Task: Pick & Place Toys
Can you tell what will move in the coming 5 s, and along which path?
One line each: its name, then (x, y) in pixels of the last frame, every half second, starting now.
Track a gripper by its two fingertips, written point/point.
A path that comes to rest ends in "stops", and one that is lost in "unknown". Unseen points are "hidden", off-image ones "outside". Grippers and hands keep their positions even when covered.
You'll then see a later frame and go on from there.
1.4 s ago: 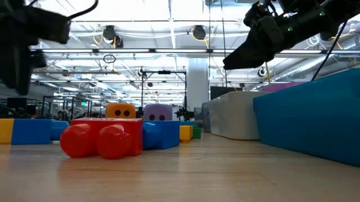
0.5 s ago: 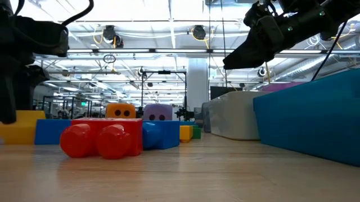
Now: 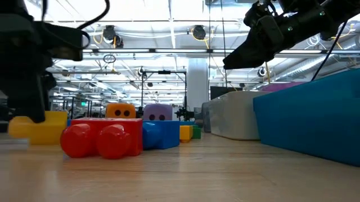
large yellow block: (39, 127) (67, 98) (95, 68) (130, 41) (184, 25) (188, 28) (187, 29) (206, 41) (233, 61) hidden hidden
robot's left gripper: (29, 138)/(22, 138) (45, 139)/(35, 141) (52, 131)/(46, 131) (142, 39)/(143, 36) (189, 29)/(191, 24) (191, 35)/(193, 29) (190, 37)/(192, 30) (185, 30)/(188, 16) (182, 37)/(185, 24) (182, 36)/(185, 23) (166, 66)/(170, 54)
robot's right gripper: (229, 59)/(230, 65) (229, 59)/(230, 65) (228, 58)/(229, 64) (221, 39)/(222, 46) (215, 28)/(214, 40) (201, 19)/(197, 35) (198, 26)/(196, 35) (209, 24)/(208, 28) (249, 73)/(248, 75) (250, 89)/(252, 91) (242, 81)/(246, 86)

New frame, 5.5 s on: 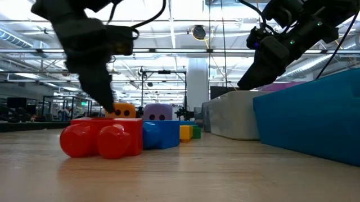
blue block: hidden hidden hidden (153, 66) (181, 48) (190, 43) (192, 39) (193, 34) stops
robot's left gripper: (114, 113)/(113, 103) (102, 131)/(89, 132) (93, 136)/(84, 137) (147, 72)/(147, 69) (178, 54)/(180, 51) (185, 50)/(187, 46) (186, 47)/(189, 43) (189, 42)/(190, 37) stops
robot's right gripper: (243, 80)/(245, 86) (243, 80)/(245, 85) (240, 77)/(243, 82) (236, 72)/(239, 78) (237, 72)/(238, 77) (224, 55)/(225, 61) (208, 51)/(209, 58) (200, 44)/(200, 53) (204, 19)/(199, 34) (204, 27)/(199, 38) (202, 32)/(201, 36)

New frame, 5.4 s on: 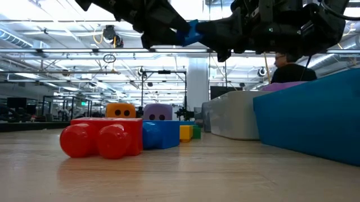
blue block: (191, 33) (215, 46) (244, 85) hidden hidden hidden hidden hidden hidden hidden hidden
light green block: hidden hidden hidden hidden hidden hidden hidden (87, 115) (110, 96) (133, 78) (163, 47)
robot's left gripper: (188, 41)/(190, 27) (174, 31)/(175, 13) (179, 42)/(182, 26) (180, 41)/(183, 25) (179, 42)/(182, 26) (134, 77)/(143, 74) (80, 116)/(99, 116) (73, 132)/(92, 130) (64, 134)/(76, 135) (119, 102)/(124, 97) (171, 40)/(172, 31)
robot's right gripper: (203, 32)/(201, 36) (221, 40)/(220, 44) (246, 80)/(246, 81) (236, 97)/(237, 97) (233, 89)/(236, 91) (234, 83)/(236, 86) (233, 82)/(236, 85) (232, 80)/(234, 84) (232, 80)/(235, 84) (227, 73)/(230, 78) (210, 44)/(210, 53)

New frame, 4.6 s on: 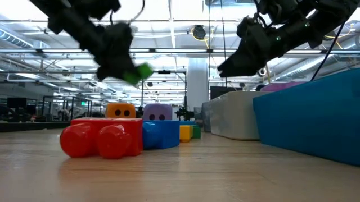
light green block: (137, 74) (170, 40) (182, 33) (190, 33) (193, 32) (204, 31) (241, 80) (247, 89) hidden hidden hidden
robot's left gripper: (138, 84)/(142, 77) (175, 43)/(176, 34) (195, 45)/(197, 37) (198, 41)/(200, 32) (198, 44)/(201, 33) (195, 50)/(199, 36) (191, 58)/(195, 42) (190, 59)/(195, 44) (192, 40)/(182, 11) (115, 82)/(74, 64) (112, 135)/(63, 133)
robot's right gripper: (225, 68)/(227, 74) (206, 35)/(206, 46) (202, 26)/(200, 40) (200, 27)/(199, 38) (199, 32)/(198, 39) (206, 29)/(205, 36) (237, 73)/(238, 76) (241, 81)/(241, 86) (237, 74)/(237, 83) (236, 72)/(235, 81) (231, 66)/(231, 76)

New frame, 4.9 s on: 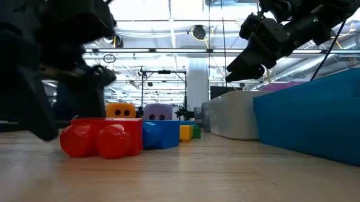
large red block: (102, 138) (104, 124) (127, 59) (157, 20) (163, 22) (168, 23) (173, 24) (184, 25) (197, 27) (219, 45) (255, 89)
robot's left gripper: (107, 131)/(59, 132) (105, 139)/(78, 136) (114, 63)/(112, 61) (159, 28)/(159, 27) (173, 31)/(173, 30) (175, 33)/(175, 33) (175, 34)/(175, 34) (176, 34)/(176, 33) (176, 37)/(177, 29) stops
robot's right gripper: (231, 66)/(232, 76) (231, 66)/(231, 75) (231, 65)/(231, 75) (221, 47)/(220, 57) (201, 32)/(200, 44) (182, 25)/(180, 40) (182, 15)/(180, 31) (176, 18)/(175, 27) (179, 19)/(178, 25) (215, 42)/(215, 45) (249, 85)/(250, 86)

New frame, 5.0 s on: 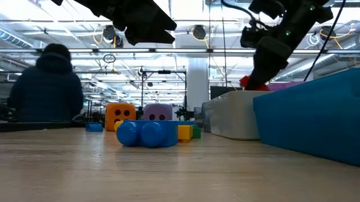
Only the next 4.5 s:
large blue two-stud block: (148, 134) (148, 134) (148, 134) (161, 134) (164, 134) (163, 133) (174, 70) (173, 47) (171, 43) (171, 43)
small yellow brick: (183, 134) (183, 134) (183, 134) (184, 134) (191, 133) stops
robot's left gripper: (175, 39)/(176, 26) (175, 39)/(176, 27) (172, 43)/(167, 26) (163, 125)/(157, 125) (161, 139)/(154, 137) (168, 131)/(163, 130) (178, 64)/(177, 60) (173, 38)/(175, 41) stops
robot's right gripper: (249, 85)/(250, 86) (251, 92)/(253, 93) (242, 85)/(245, 88) (241, 85)/(244, 88) (242, 85)/(244, 88) (242, 85)/(244, 88) (237, 81)/(240, 84) (219, 58)/(223, 65) (206, 40)/(208, 54) (188, 27)/(188, 50)

